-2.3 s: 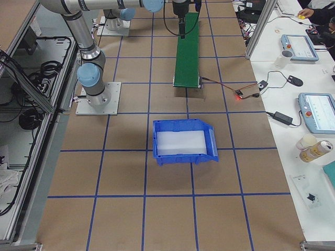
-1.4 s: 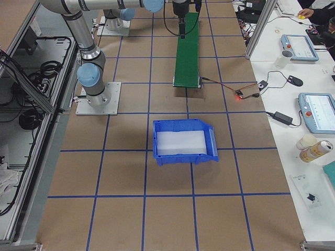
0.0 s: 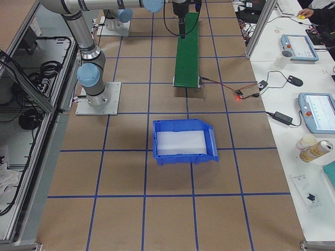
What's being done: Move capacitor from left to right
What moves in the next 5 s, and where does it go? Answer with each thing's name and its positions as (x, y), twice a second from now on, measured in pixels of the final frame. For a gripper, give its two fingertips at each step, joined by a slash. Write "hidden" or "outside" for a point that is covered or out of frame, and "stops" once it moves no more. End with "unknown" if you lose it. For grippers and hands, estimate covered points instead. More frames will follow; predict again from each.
robot's left gripper: outside outside outside (194, 2)/(194, 4) (193, 9)/(193, 11) (191, 15)/(191, 17) (195, 17)/(195, 20) (193, 11)/(194, 16) outside/(179, 1) outside outside
robot's right gripper: (183, 28)/(183, 39) (183, 28)/(183, 39) (183, 29)/(183, 39) (183, 30)/(183, 40) (183, 38)/(183, 49) (184, 54)/(186, 64) (189, 63)/(191, 74) (194, 62)/(196, 74) (193, 63)/(195, 74) (190, 63)/(192, 75) (190, 64)/(191, 76)

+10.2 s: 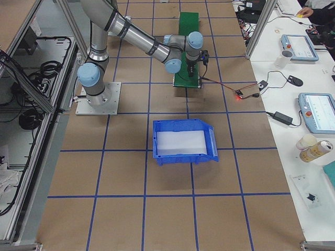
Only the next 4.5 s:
small dark capacitor: hidden (191, 74) (192, 75) (195, 95) (192, 119) (188, 136) (185, 141) (183, 145) stops
robot's right gripper: (189, 65)/(190, 76) (189, 70)/(190, 76) (191, 75)/(192, 78) (194, 94)/(196, 98) (186, 125)/(188, 130) (186, 139)/(188, 144) (186, 133)/(191, 142) (185, 92)/(191, 105) (181, 52)/(185, 63) (175, 34)/(177, 44)

